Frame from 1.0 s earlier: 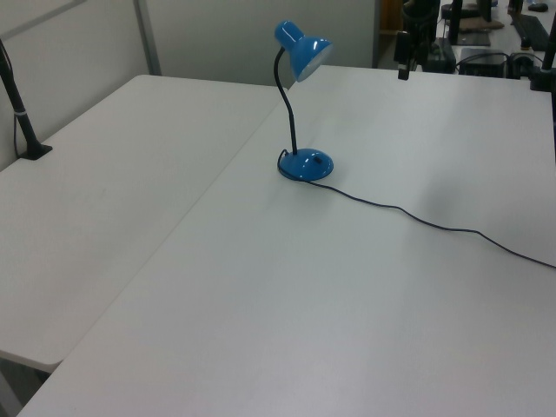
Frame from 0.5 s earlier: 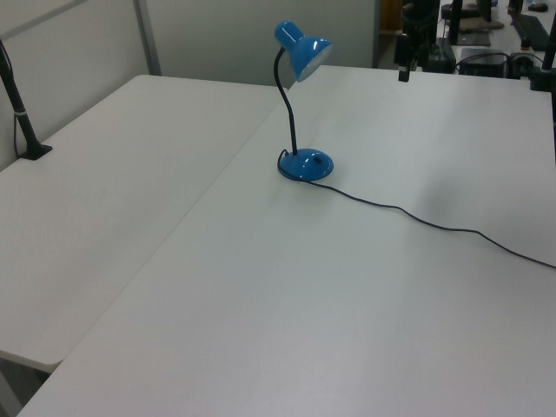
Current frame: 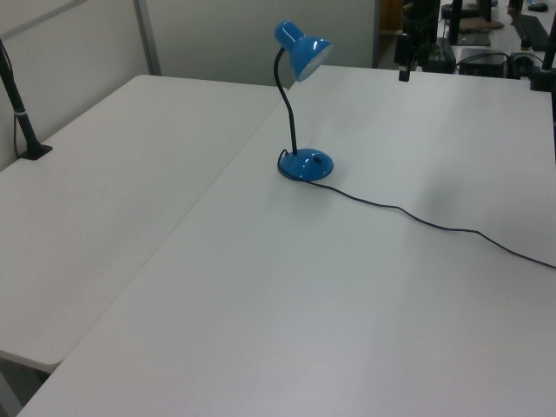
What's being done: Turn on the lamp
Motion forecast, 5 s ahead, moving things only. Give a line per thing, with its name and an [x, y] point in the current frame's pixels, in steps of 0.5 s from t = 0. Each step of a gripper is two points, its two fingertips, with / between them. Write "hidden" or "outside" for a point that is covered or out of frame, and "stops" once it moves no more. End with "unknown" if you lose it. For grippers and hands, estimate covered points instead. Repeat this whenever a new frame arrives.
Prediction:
gripper: [421, 67]/[403, 81] [418, 74]/[401, 88] [412, 82]/[404, 92] [372, 100]/[372, 100] [338, 131]/[338, 131] [320, 153]/[320, 153] [312, 156]/[312, 156] [312, 153]/[311, 153] [309, 148]/[309, 148] [312, 153]/[312, 153] [313, 154]/[313, 155]

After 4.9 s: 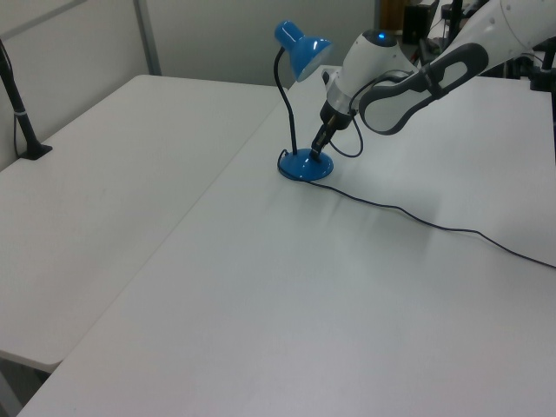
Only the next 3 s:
gripper: [313, 154]/[313, 155] [313, 154]/[313, 155] [313, 155]/[312, 155] [312, 155]/[312, 156] [318, 148]/[318, 149] [371, 128]/[366, 134] [423, 86]/[410, 102]

